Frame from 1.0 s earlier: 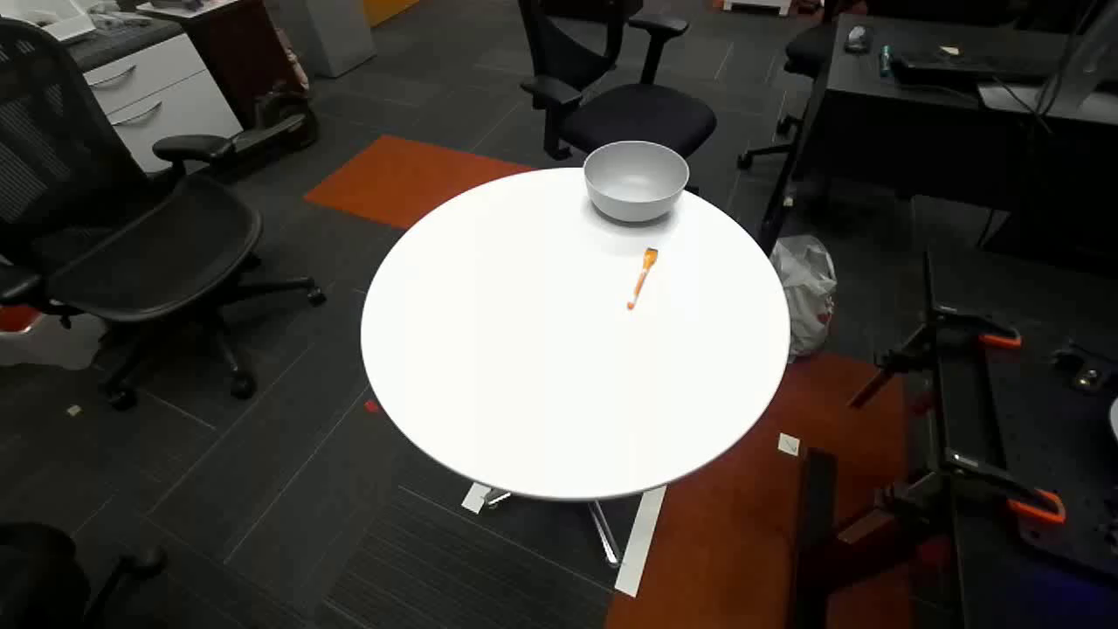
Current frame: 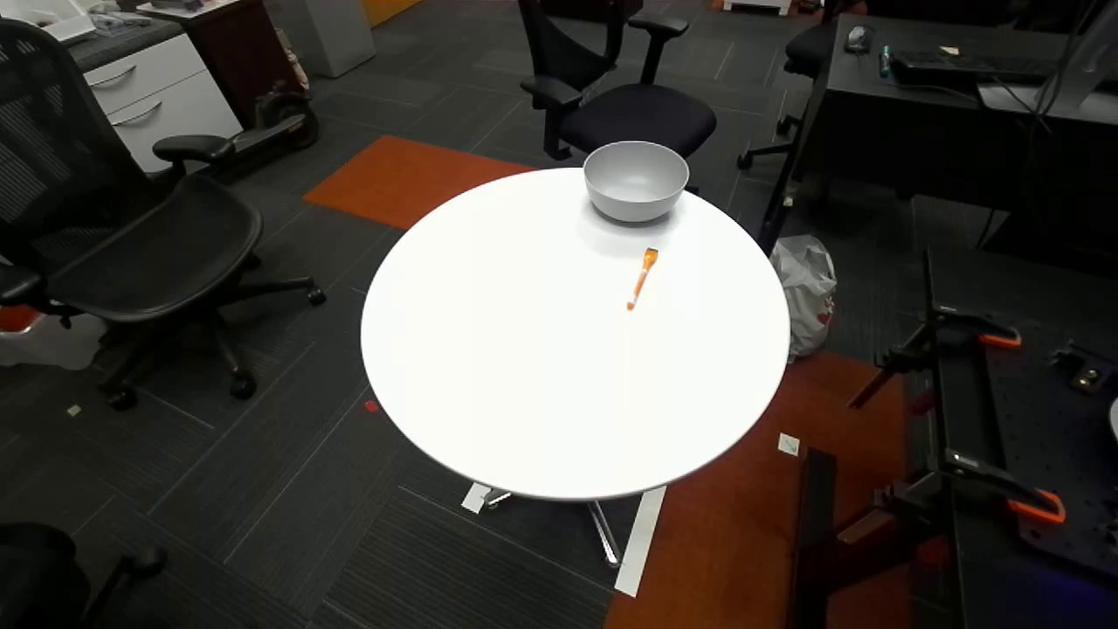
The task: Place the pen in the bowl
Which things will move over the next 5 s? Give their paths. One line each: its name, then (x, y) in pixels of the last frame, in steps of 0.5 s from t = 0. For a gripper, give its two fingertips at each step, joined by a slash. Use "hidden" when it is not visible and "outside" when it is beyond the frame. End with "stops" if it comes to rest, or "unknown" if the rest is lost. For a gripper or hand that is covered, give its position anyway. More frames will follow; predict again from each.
orange pen: (643, 278) (643, 278) (643, 278) (643, 278) (643, 278) (643, 278) (643, 278) (643, 278) (643, 278) (638, 279) (630, 257)
gripper: outside (729, 53)/(703, 92) (681, 140)/(632, 168) (676, 196)/(615, 215) (679, 227)/(615, 239) (682, 245)/(619, 254) (677, 251)/(617, 258) (670, 255)/(612, 262) (666, 263)/(614, 268) (645, 267)/(626, 269) (634, 260)/(627, 261)

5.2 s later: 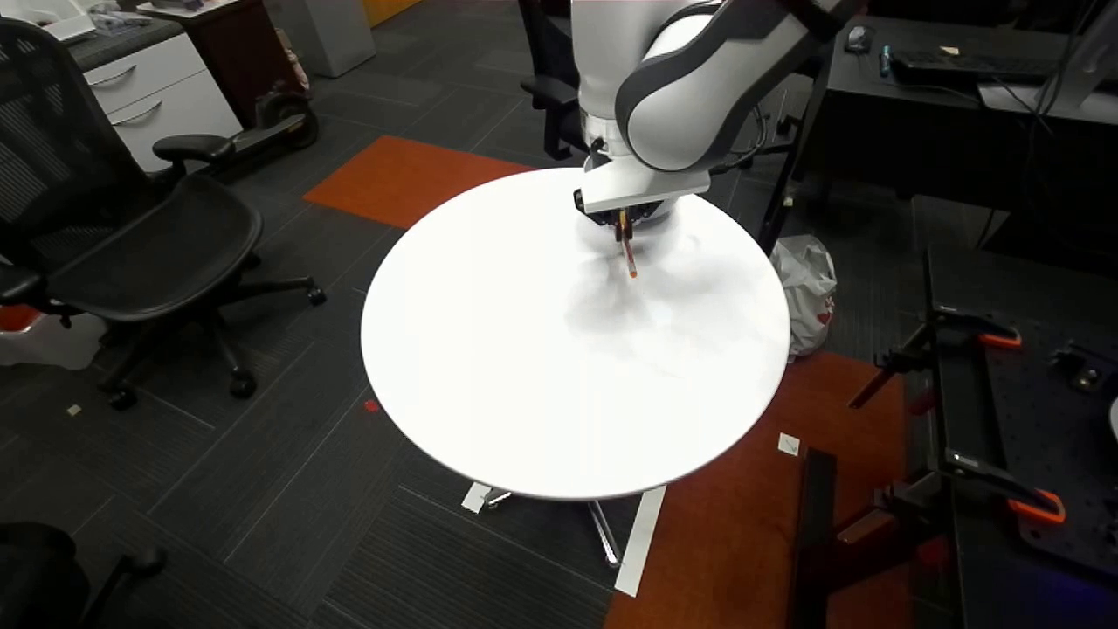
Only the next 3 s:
orange pen: (627, 243) (639, 188) (646, 150) (645, 136) (640, 155) (636, 189) (636, 189)
gripper: (627, 236)/(620, 237) (630, 167)/(623, 169) (652, 134)/(644, 136) (648, 114)/(641, 114) (641, 121)/(627, 123) (655, 114)/(610, 120) (662, 111)/(606, 119)

